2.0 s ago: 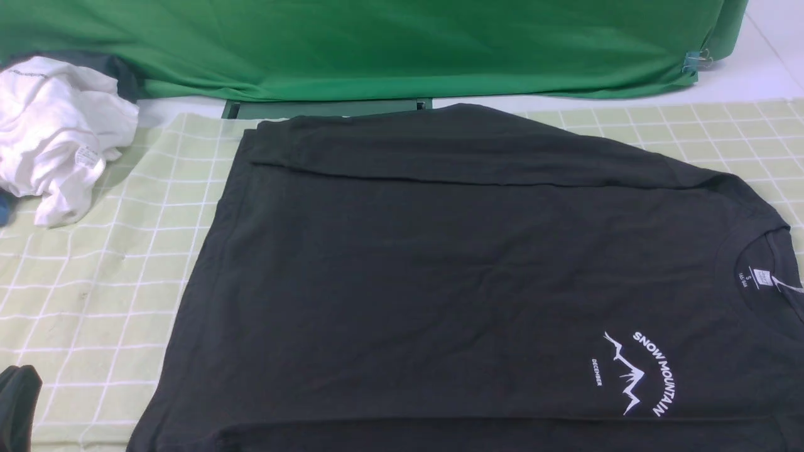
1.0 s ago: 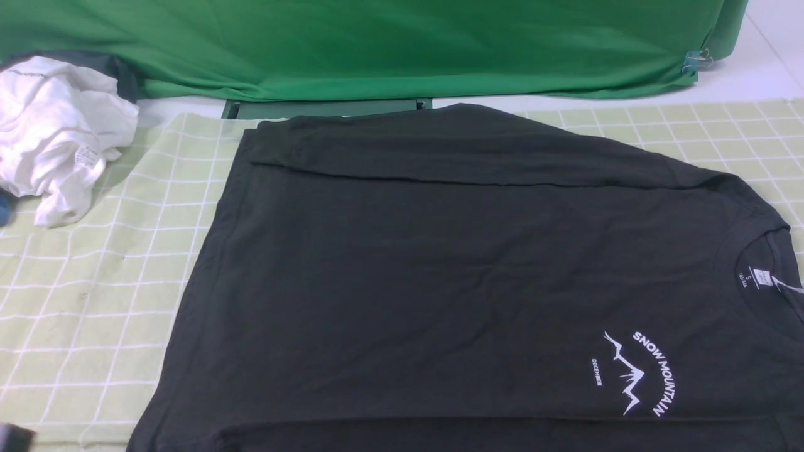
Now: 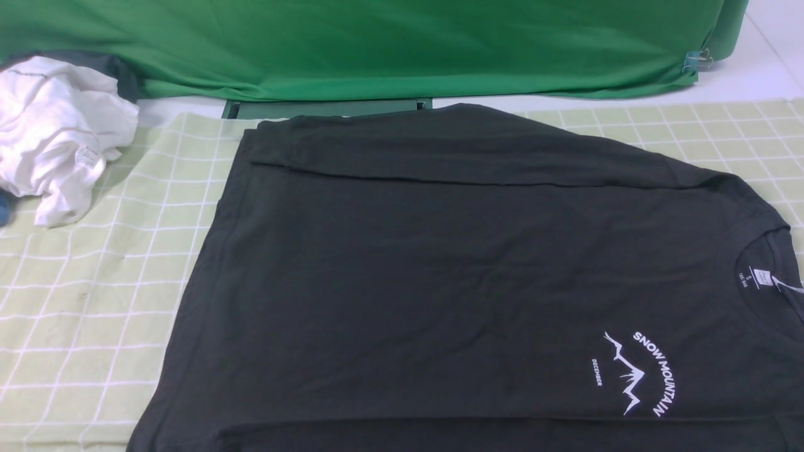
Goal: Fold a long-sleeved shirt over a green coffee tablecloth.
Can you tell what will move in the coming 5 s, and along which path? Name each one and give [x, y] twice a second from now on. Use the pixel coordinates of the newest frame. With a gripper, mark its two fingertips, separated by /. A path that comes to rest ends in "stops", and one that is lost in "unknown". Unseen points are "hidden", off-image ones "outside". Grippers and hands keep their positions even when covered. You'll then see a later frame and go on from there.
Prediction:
robot's left gripper: outside [137, 362]/[137, 362] [160, 432]/[167, 432] [154, 439]/[214, 443] outside [180, 434]/[186, 435] [211, 213]/[217, 214] [234, 189]/[239, 191] [254, 204]/[258, 206] [227, 177]/[266, 187] [231, 123]/[268, 117]

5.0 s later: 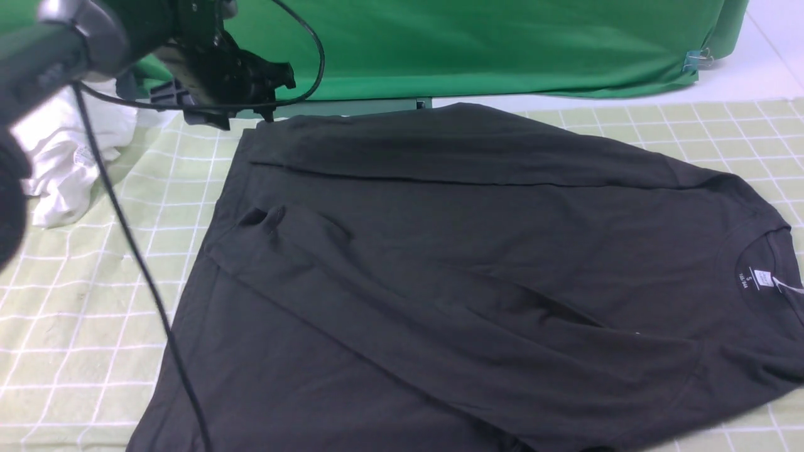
black long-sleeved shirt: [465, 294] [465, 294] [465, 295] [465, 296] [463, 302] [460, 307] [460, 307] [460, 308] [459, 308] [457, 309] [452, 313]
robot's left gripper: [231, 123]/[268, 117] [249, 151]/[282, 146] [260, 147]/[261, 147] [253, 133]/[254, 133] [238, 185]/[239, 185] [219, 305]/[221, 305] [192, 344]/[214, 346] outside outside outside outside
robot's right gripper: outside outside outside outside outside outside outside outside outside outside [680, 435]/[696, 405]

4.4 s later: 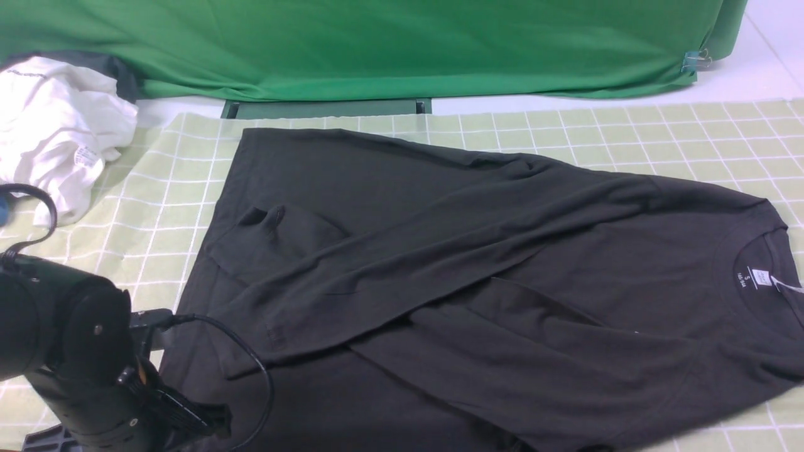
black long-sleeved shirt: [459, 308] [453, 312] [447, 317] [445, 314] [456, 282] [468, 251] [474, 229] [471, 223] stops
robot's left gripper: outside outside outside outside [121, 352]/[124, 351] [171, 171]/[173, 170] [204, 148]/[205, 147] [208, 142]/[215, 139] [193, 98]/[220, 93] [403, 179]/[404, 179] [396, 177]/[397, 177]
robot's right gripper: outside [705, 395]/[716, 379] outside/[653, 424] outside/[635, 448] [662, 394]/[664, 391] [630, 230]/[631, 228] [584, 158]/[586, 157] [556, 161]/[571, 147] [621, 97]/[625, 94] [653, 95]/[654, 94] [647, 101]/[647, 100]

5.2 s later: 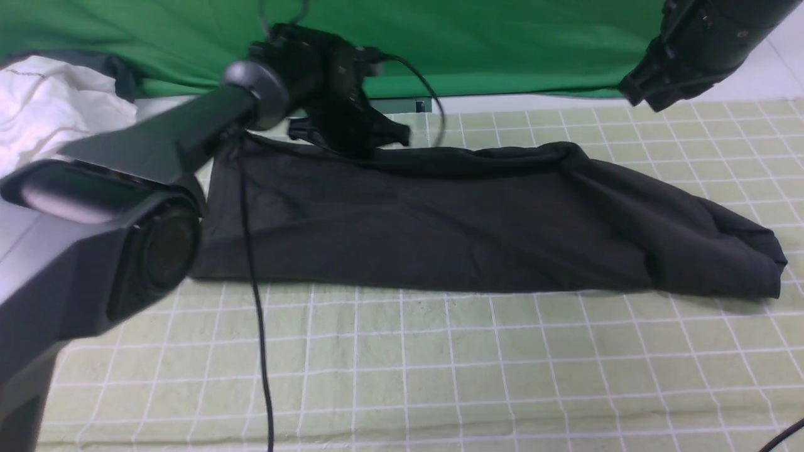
robot's left gripper: [362, 155]/[363, 155] [319, 122]/[320, 122] [289, 247]/[290, 247] [290, 259]/[291, 259] [290, 259]/[291, 259] [290, 260]/[291, 260] [292, 253]/[293, 253] [435, 184]/[436, 184] [496, 188]/[497, 188] [491, 167]/[491, 167] [404, 78]/[405, 78]
robot's right gripper: [656, 99]/[656, 98] [737, 151]/[738, 150] [763, 201]/outside [708, 233]/[744, 238] [742, 227]/[745, 227] [767, 200]/[774, 200] [784, 133]/outside [713, 123]/[714, 123] [773, 48]/[774, 48] [798, 36]/[799, 35] [749, 43]/[749, 43]

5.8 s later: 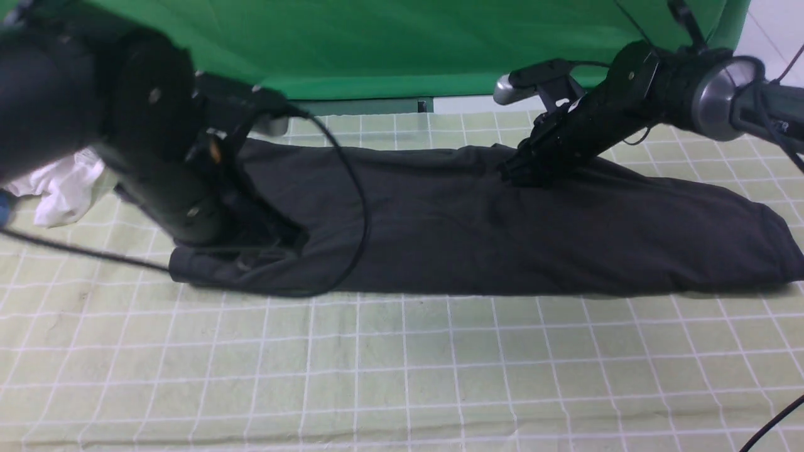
black long-sleeved shirt: [476, 223] [476, 223] [476, 223] [476, 223] [476, 223] [476, 225] [474, 228] [448, 307] [432, 333] stops
robot's left gripper: [245, 252]/[247, 253] [206, 283]/[208, 283] [204, 245]/[206, 245] [146, 251]/[149, 250] [149, 246]/[211, 235] [185, 287]/[233, 276] [200, 274]/[206, 273] [139, 348]/[147, 347] [107, 400]/[132, 398] [62, 357]/[131, 350] [62, 336]/[93, 334]
robot's right gripper: [515, 176]/[515, 176] [544, 132]/[545, 132] [715, 75]/[715, 75] outside outside [791, 236]/outside [778, 271]/[788, 271] outside outside outside [774, 360]/outside

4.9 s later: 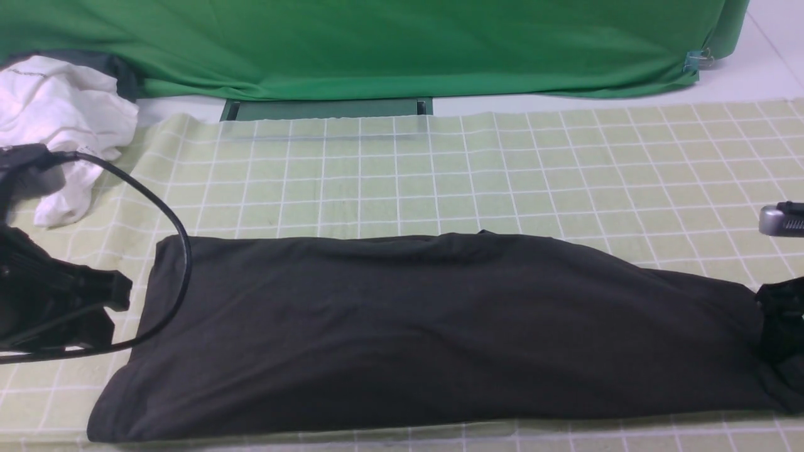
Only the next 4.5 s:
black long-sleeved shirt: [430, 335] [441, 334] [447, 320] [400, 320] [353, 329] [343, 333] stops
robot's left gripper: [61, 340]/[101, 337] [85, 334]/[106, 333] [92, 326]/[113, 325] [100, 315]/[122, 312] [41, 326]/[67, 323] [9, 307]/[37, 304] [58, 324]/[83, 320] [94, 325]/[117, 323] [112, 300]/[114, 300] [79, 315]/[81, 315]
robot's right gripper: [772, 357]/outside outside outside [441, 194]/[446, 192] [237, 280]/[243, 278] [175, 302]/[210, 289] [367, 172]/[368, 172] [675, 125]/[675, 125] outside outside

